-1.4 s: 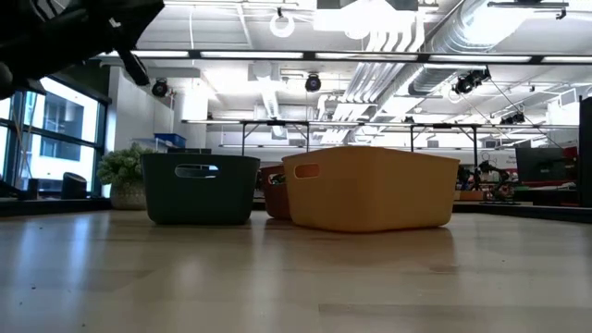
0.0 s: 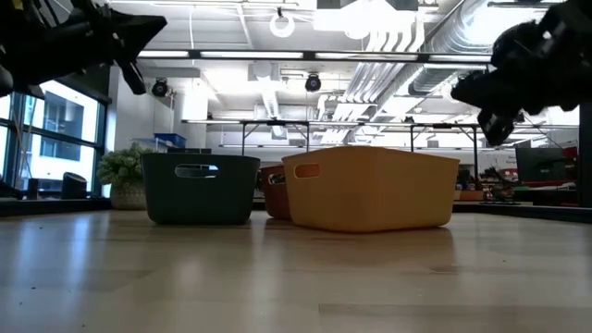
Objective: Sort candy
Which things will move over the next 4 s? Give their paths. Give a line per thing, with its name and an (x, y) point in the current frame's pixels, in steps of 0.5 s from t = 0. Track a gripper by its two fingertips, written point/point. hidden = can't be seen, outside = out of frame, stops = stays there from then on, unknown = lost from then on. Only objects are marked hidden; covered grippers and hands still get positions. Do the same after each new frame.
robot's left gripper: (170, 22)/(170, 22) (142, 8)/(142, 8) (157, 81)/(157, 81) (154, 77)/(154, 77) (155, 82)/(155, 82) stops
robot's right gripper: (451, 91)/(451, 91) (460, 150)/(460, 150) (463, 149)/(463, 149) (465, 79)/(465, 79) (464, 84)/(464, 84) stops

